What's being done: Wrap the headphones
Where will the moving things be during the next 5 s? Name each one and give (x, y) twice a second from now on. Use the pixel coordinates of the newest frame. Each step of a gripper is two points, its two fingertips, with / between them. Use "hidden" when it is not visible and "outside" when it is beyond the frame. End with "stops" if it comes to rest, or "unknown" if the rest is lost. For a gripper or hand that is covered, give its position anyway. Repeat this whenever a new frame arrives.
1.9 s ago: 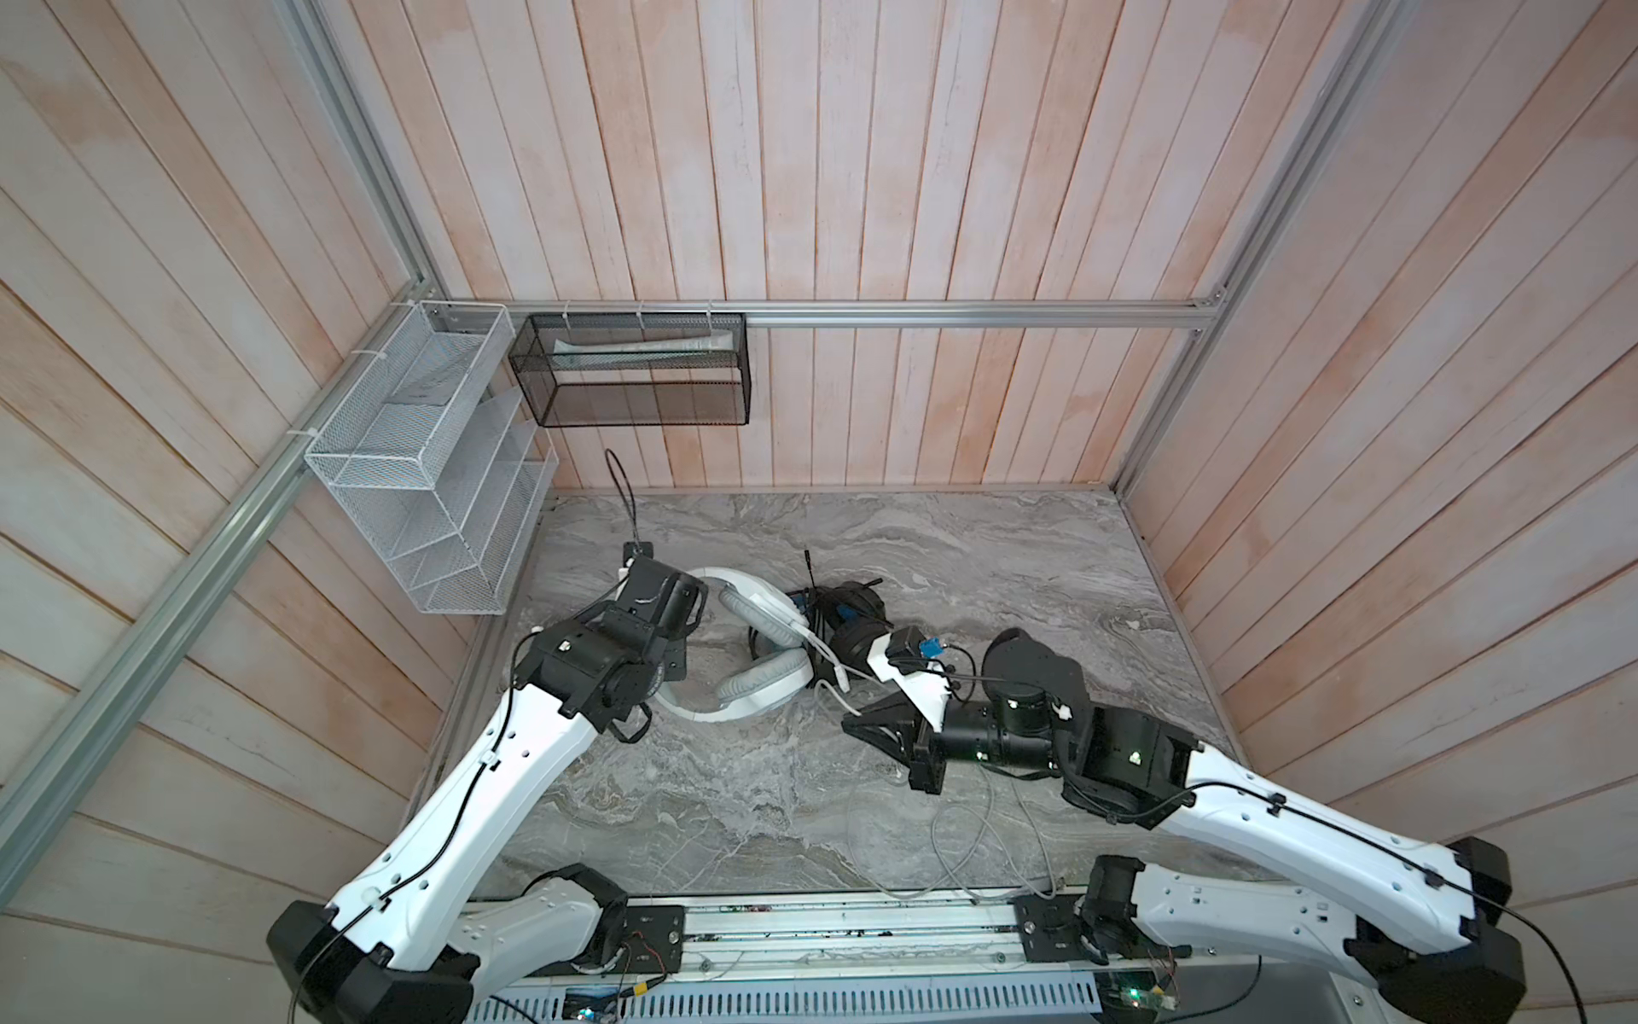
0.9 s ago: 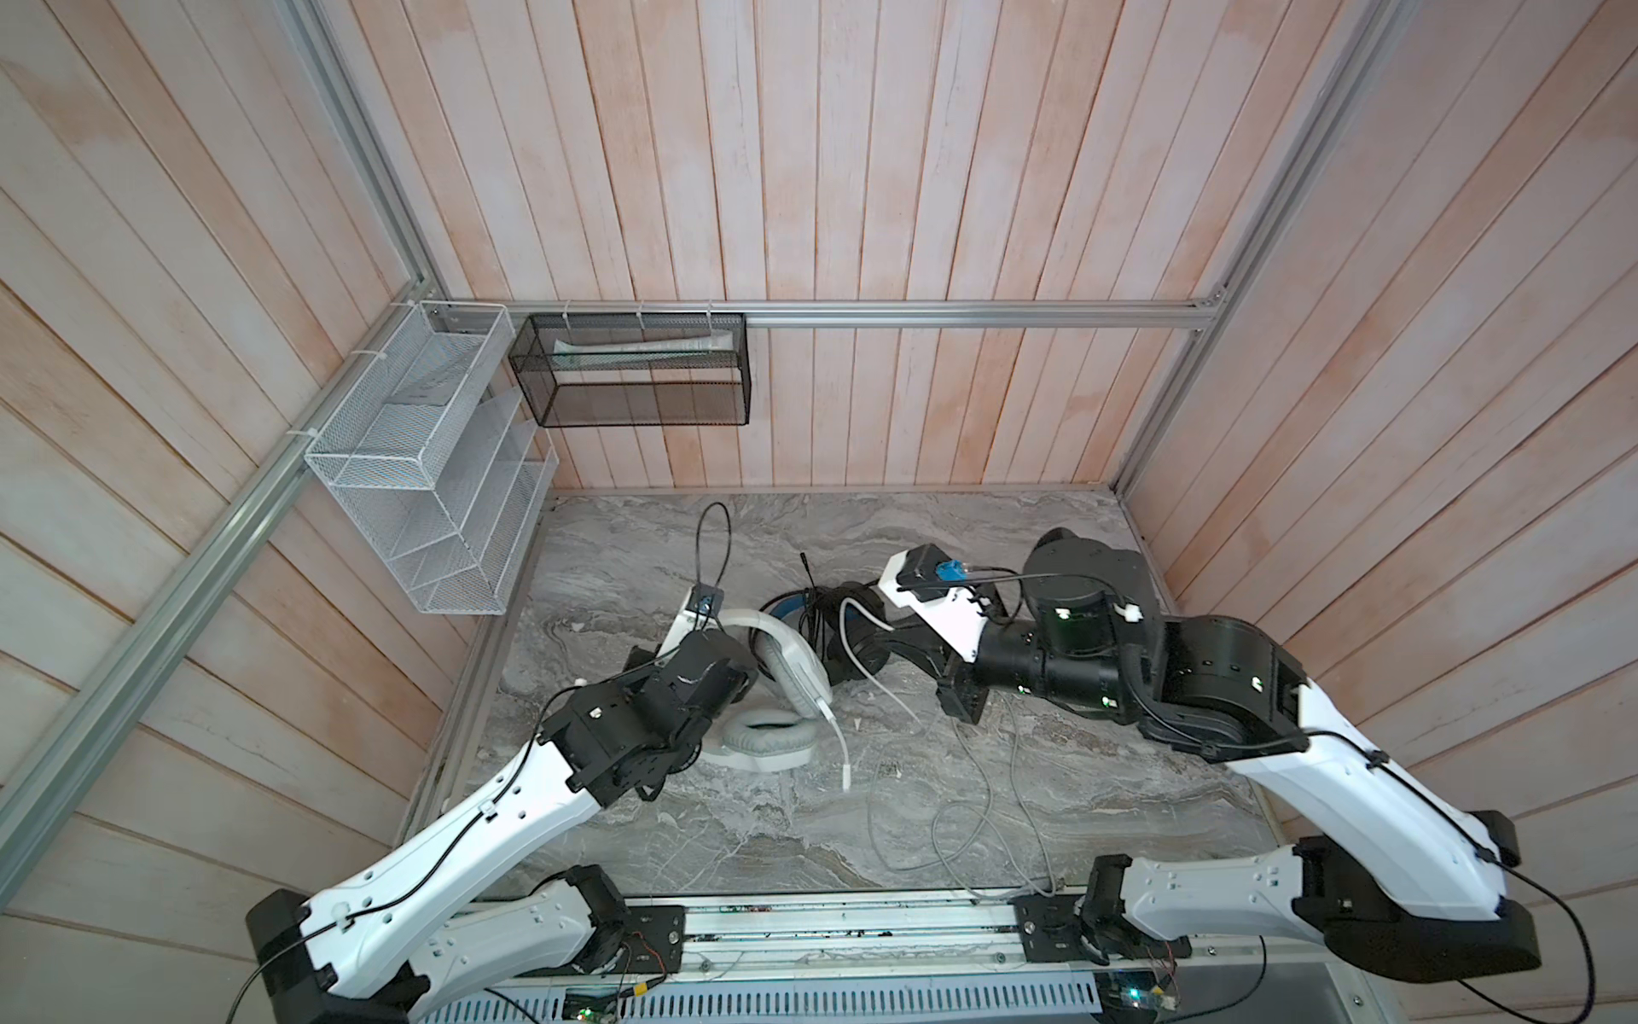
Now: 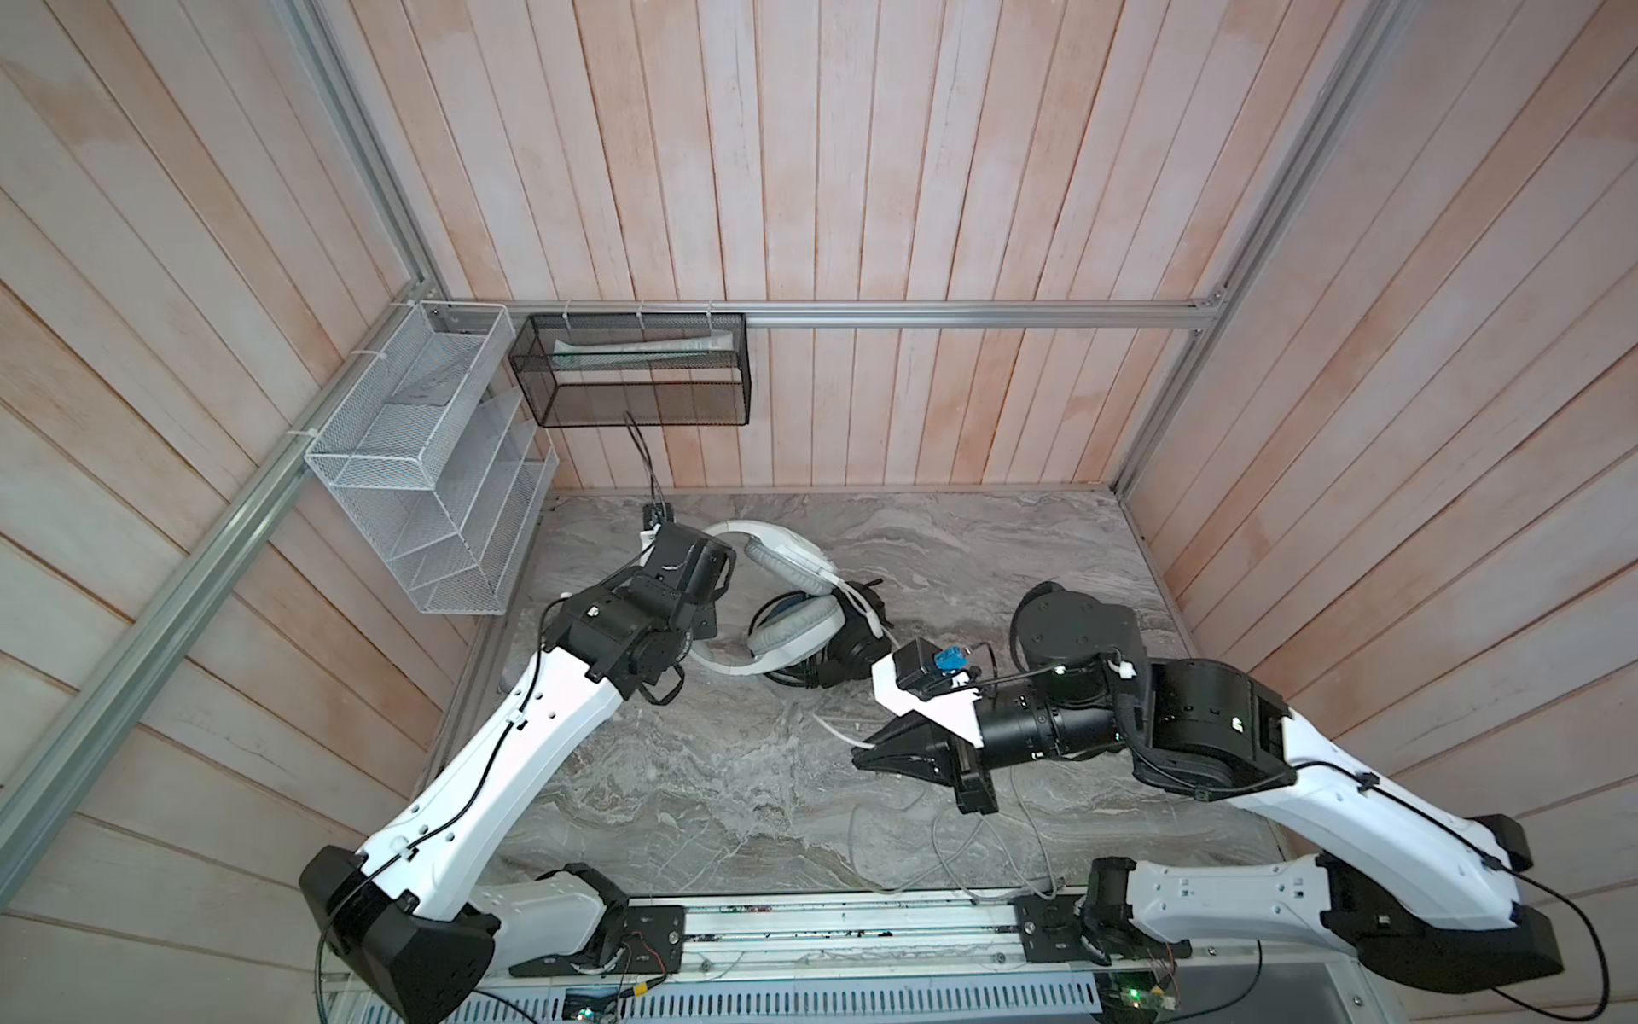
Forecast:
white headphones with cable: (770, 602) (811, 674) (790, 644) (772, 591) (777, 575) (796, 570) (802, 663) (812, 734) (808, 765) (795, 741) (782, 706)
left gripper: (706, 576)/(696, 594) (772, 642)/(760, 657) (716, 628)/(708, 648) (666, 580)/(665, 607) (667, 561)/(666, 589) (722, 544)/(714, 566) (766, 631)/(753, 647) (769, 694)/(756, 710) (757, 718)/(744, 735) (753, 698)/(740, 714) (746, 670)/(734, 685)
right gripper: (852, 753)/(855, 760) (855, 687)/(857, 695) (937, 632)/(928, 659) (923, 627)/(882, 702) (901, 657)/(875, 691) (837, 717)/(839, 725) (873, 690)/(876, 698) (876, 671)/(879, 678) (876, 663)/(879, 671) (848, 694)/(850, 702) (822, 748)/(825, 756)

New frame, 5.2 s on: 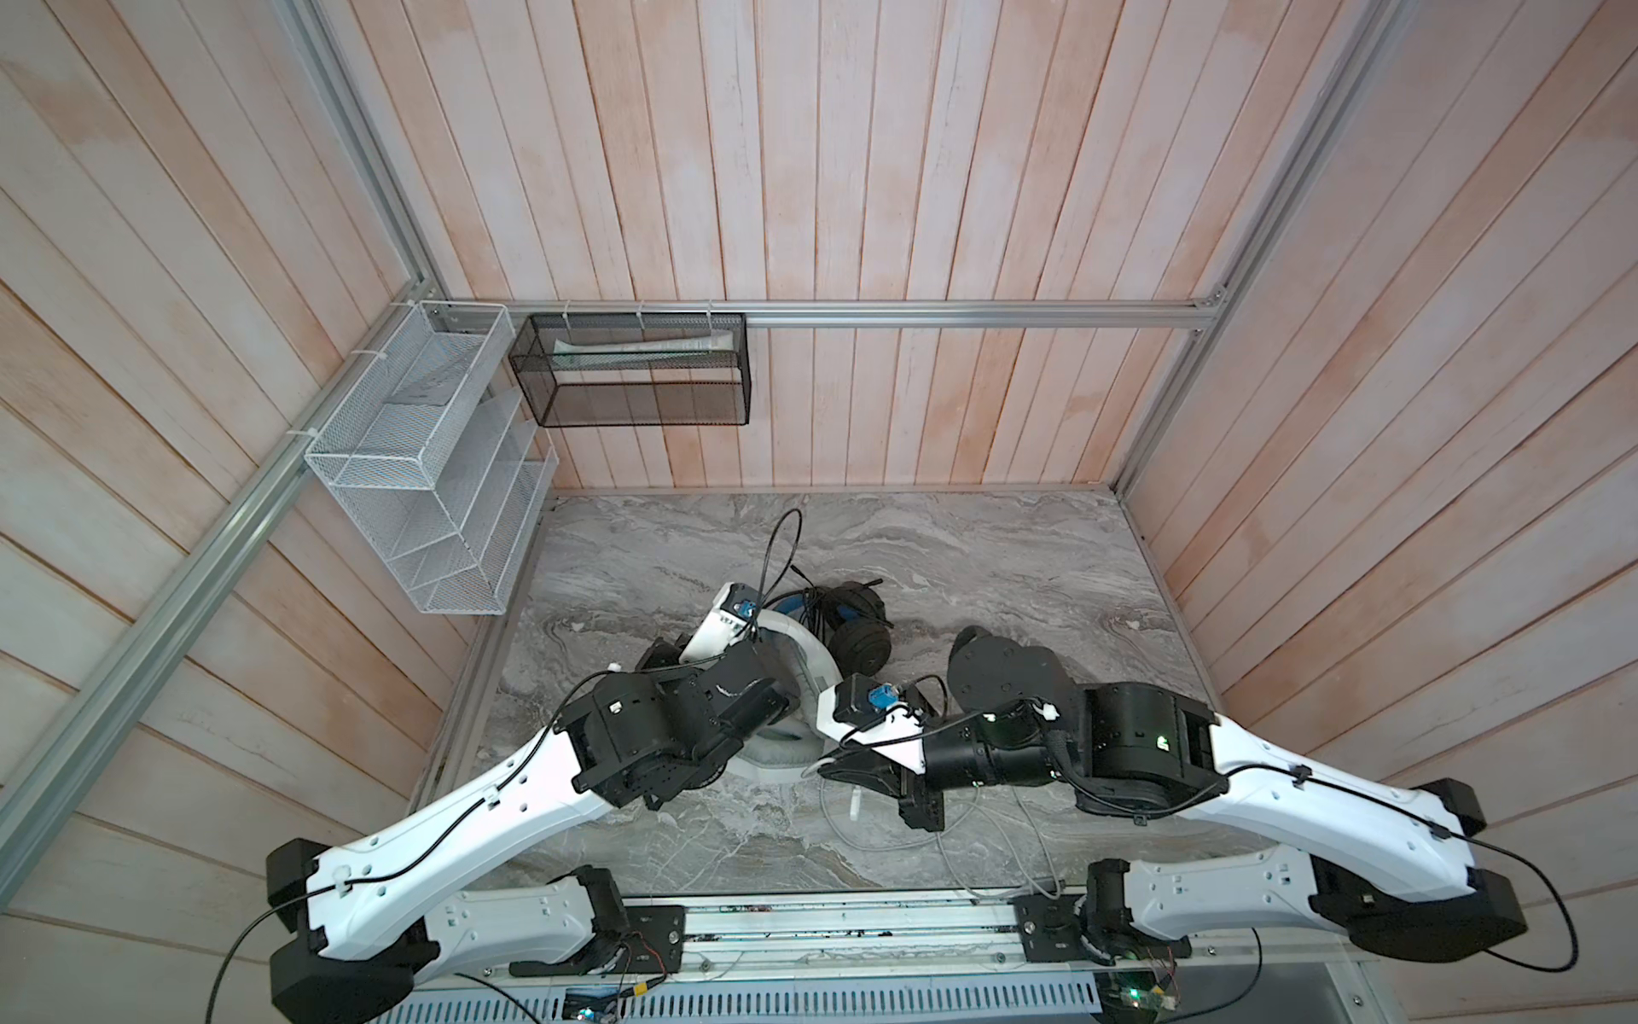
white headphones with cable: (778, 694) (773, 684) (791, 753) (827, 773) (845, 773) (857, 772) (863, 753) (837, 677) (811, 601) (801, 557) (806, 537)
left gripper: (742, 660)/(729, 676) (737, 650)/(724, 666) (750, 712)/(737, 727) (760, 724)/(747, 742) (767, 719)/(755, 740) (768, 707)/(758, 730) (773, 687)/(764, 712) (745, 640)/(742, 664) (717, 592)/(720, 616) (707, 562)/(712, 585) (709, 545)/(714, 568)
right gripper: (816, 768)/(819, 776) (783, 806)/(786, 814) (868, 689)/(870, 696) (852, 650)/(855, 658) (839, 644)/(842, 652) (851, 639)/(854, 647) (859, 641)/(859, 652) (867, 672)/(852, 699) (875, 702)/(845, 747) (859, 722)/(825, 775) (807, 717)/(772, 759)

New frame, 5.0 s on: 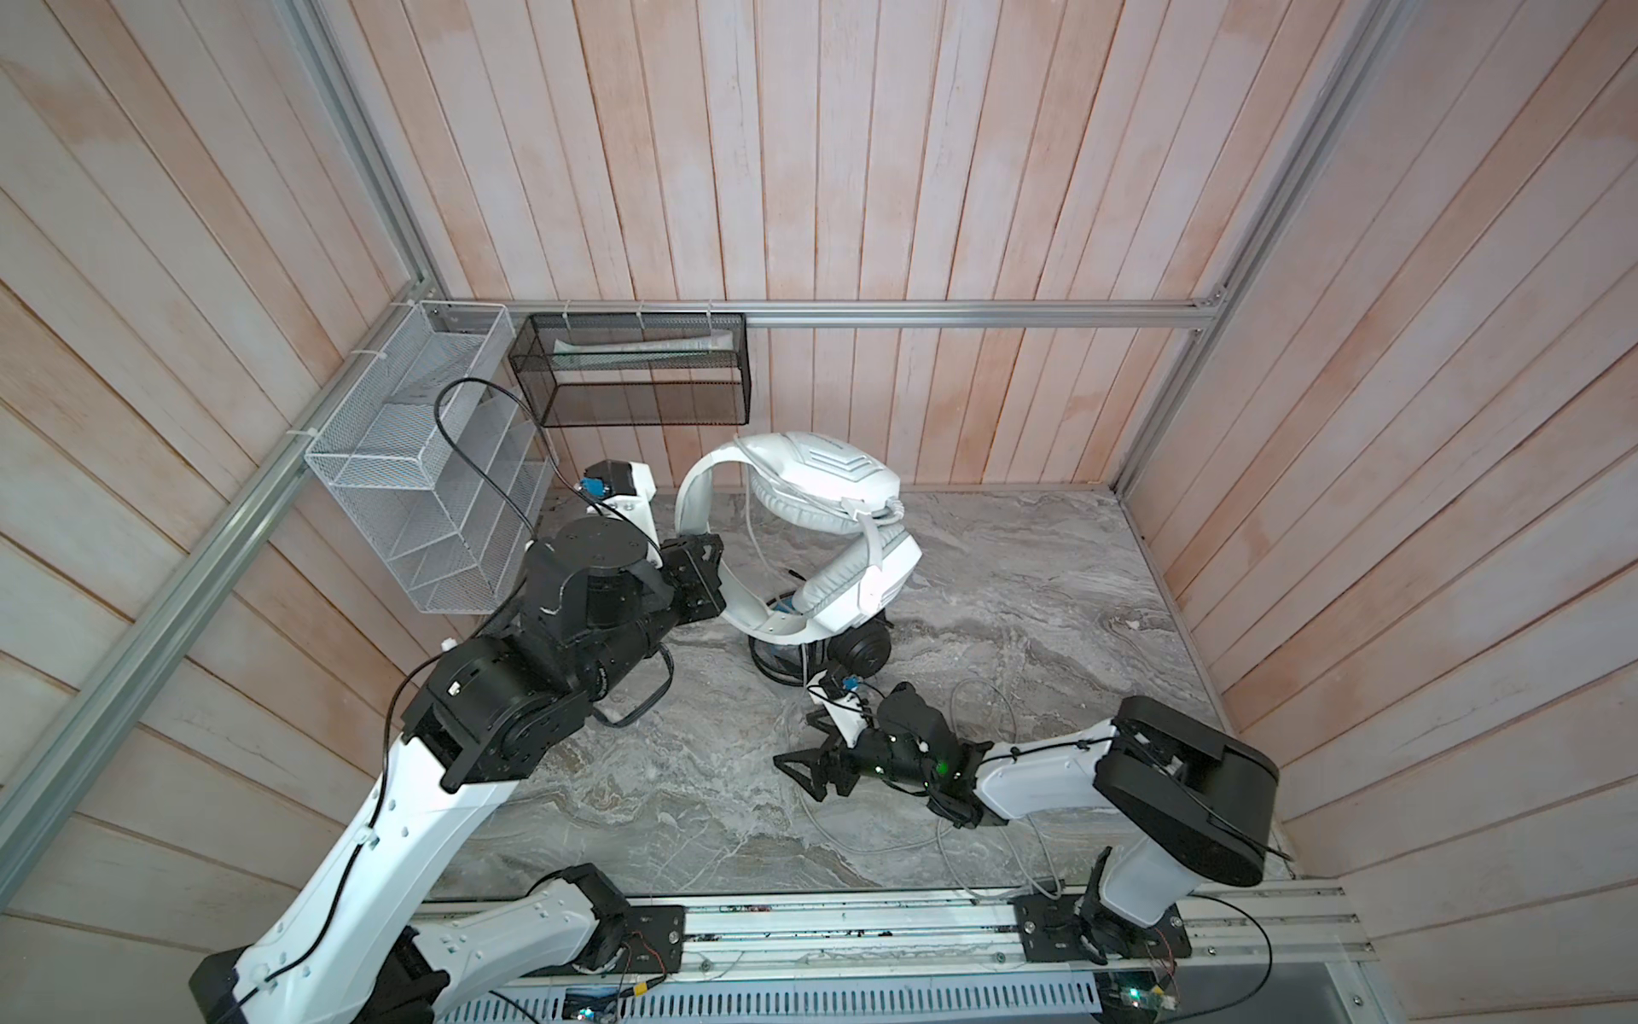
white headphones with cable: (806, 538) (806, 532) (799, 520) (775, 499) (775, 543) (730, 542) (758, 593) (780, 665) (805, 724) (825, 720) (834, 700)
left gripper: (709, 545)/(714, 568) (709, 540)/(714, 563) (705, 529)/(710, 551) (694, 509)/(699, 530) (693, 538)/(693, 558) (656, 544)/(656, 564) (686, 589)/(682, 608) (714, 650)/(707, 668) (729, 692)/(719, 712) (732, 677)/(724, 702) (744, 659)/(736, 685)
right gripper: (809, 717)/(773, 760) (783, 727)/(765, 742) (772, 755)/(770, 762) (783, 799)/(783, 806) (819, 763)/(819, 771) (789, 826)/(792, 834) (797, 802)/(799, 810) (836, 729)/(839, 736) (883, 624)/(885, 632) (883, 593)/(886, 601) (859, 618)/(862, 625)

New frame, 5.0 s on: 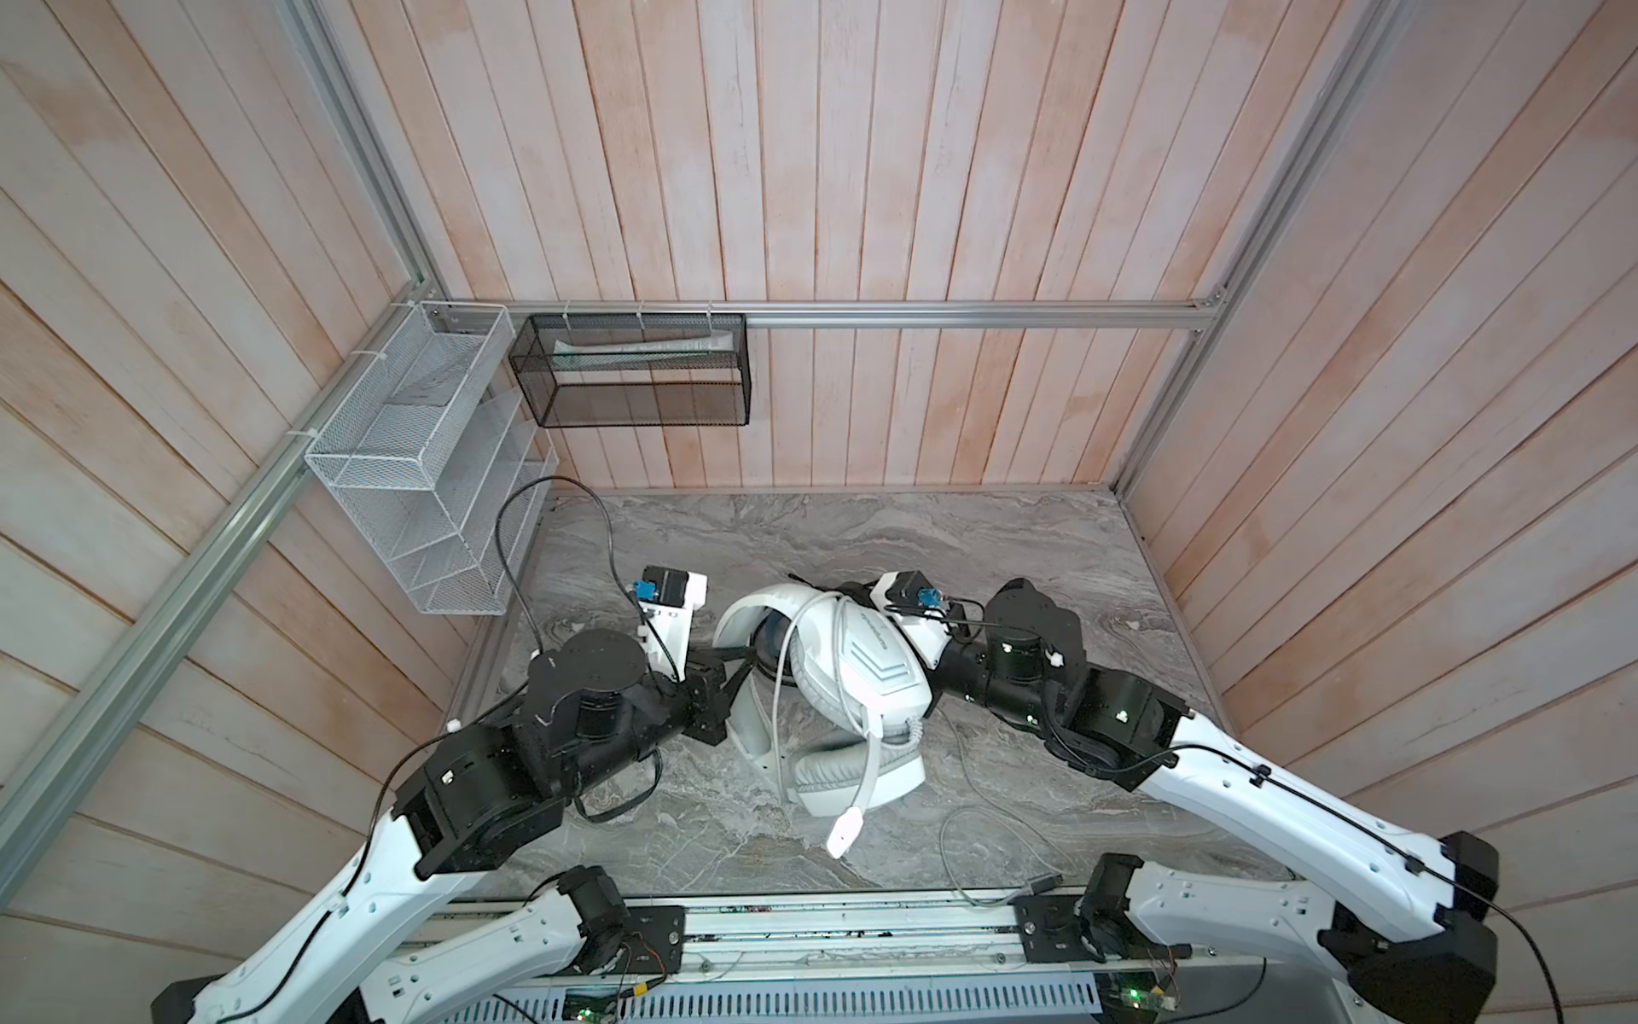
white headphones with cable: (834, 699) (819, 614) (834, 584) (809, 555) (788, 546) (784, 613) (779, 669) (772, 668) (815, 720) (823, 725) (826, 700)
left gripper: (745, 658)/(737, 684) (729, 594)/(729, 620) (732, 566)/(732, 591) (714, 542)/(714, 566) (702, 534)/(701, 557) (720, 595)/(714, 614) (733, 646)/(723, 662) (732, 645)/(719, 661) (768, 697)/(755, 712) (768, 697)/(756, 713) (746, 666)/(738, 688)
right gripper: (857, 620)/(860, 627) (852, 727)/(855, 735) (839, 712)/(842, 719) (797, 761)/(799, 769) (771, 794)/(773, 802) (812, 758)/(814, 766) (845, 731)/(848, 739) (836, 751)/(838, 758) (860, 682)/(863, 689) (862, 636)/(864, 644) (883, 626)/(875, 646)

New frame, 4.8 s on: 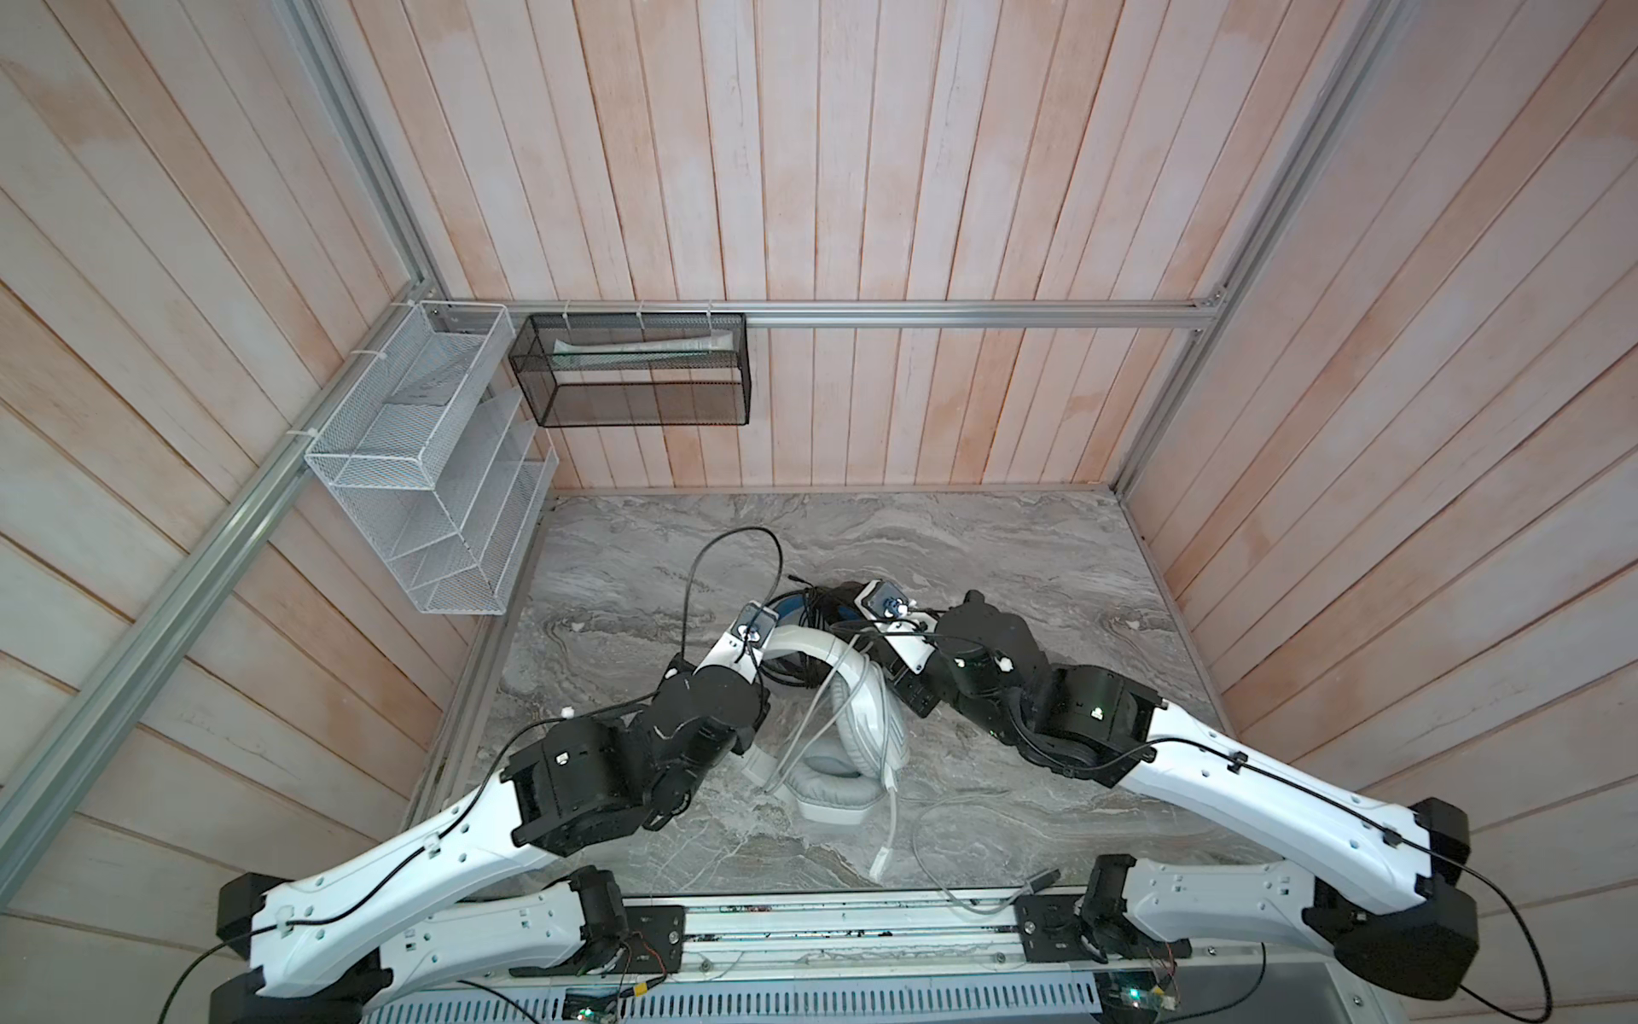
white headphones with cable: (829, 727) (822, 661) (831, 607) (837, 567) (799, 516) (801, 548) (804, 658) (824, 689) (839, 724) (849, 751) (851, 755)
left gripper: (758, 689)/(747, 709) (728, 633)/(725, 657) (724, 584)/(724, 609) (729, 546)/(730, 571) (703, 513)/(707, 536) (727, 532)/(722, 553) (763, 630)/(750, 645) (791, 660)/(778, 676) (789, 692)/(776, 709) (785, 716)/(773, 734) (775, 713)/(765, 733)
right gripper: (857, 632)/(860, 640) (922, 617)/(898, 656) (924, 651)/(880, 688) (867, 695)/(834, 717) (814, 737)/(816, 745) (773, 776)/(775, 783) (857, 730)/(860, 737) (845, 719)/(847, 727) (869, 670)/(871, 677) (880, 638)/(882, 646) (878, 636)/(881, 644)

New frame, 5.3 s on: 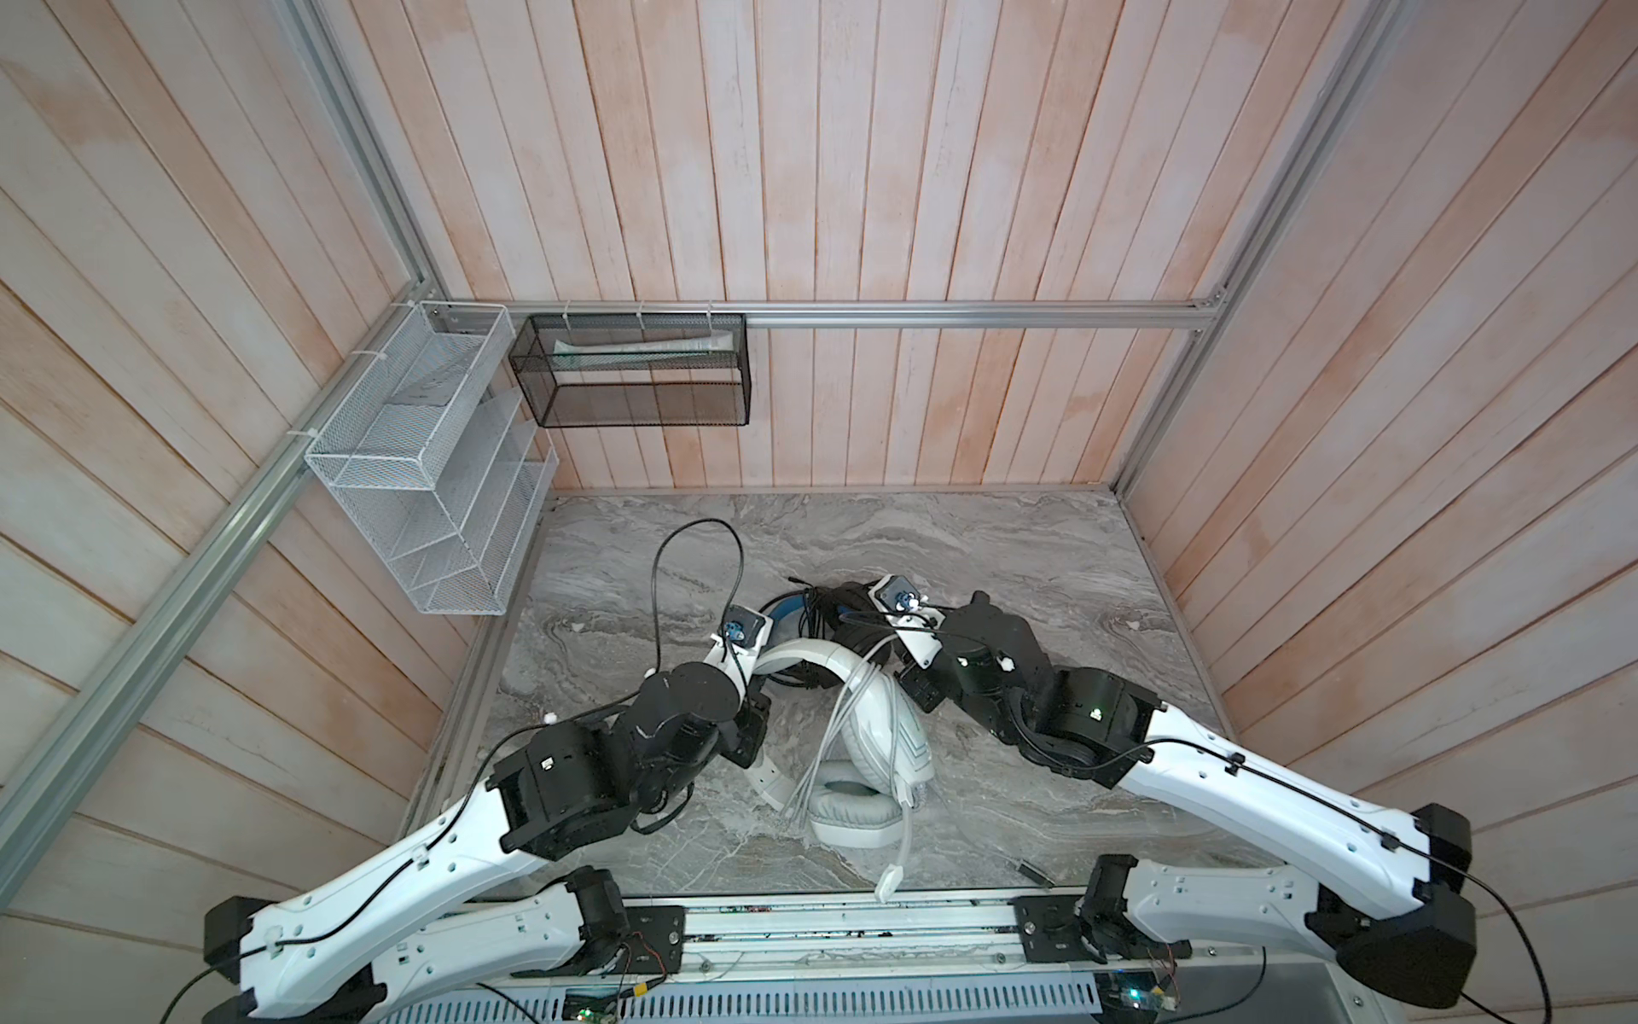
white headphones with cable: (850, 748) (851, 701) (851, 653) (861, 620) (856, 605) (804, 520) (795, 618) (819, 716) (842, 749) (845, 758) (852, 758)
left gripper: (765, 699)/(758, 722) (752, 648)/(745, 673) (755, 605)/(748, 631) (761, 584)/(756, 612) (754, 575)/(751, 603) (712, 529)/(717, 550) (737, 609)/(732, 626) (775, 692)/(763, 708) (786, 720)/(774, 736) (773, 716)/(764, 736) (763, 699)/(755, 722)
right gripper: (883, 637)/(886, 645) (881, 647)/(884, 655) (884, 697)/(886, 704) (859, 737)/(862, 745) (839, 727)/(841, 734) (796, 780)/(799, 787) (809, 776)/(812, 783) (844, 732)/(847, 739) (876, 677)/(879, 685) (886, 667)/(888, 675) (886, 681)/(888, 689)

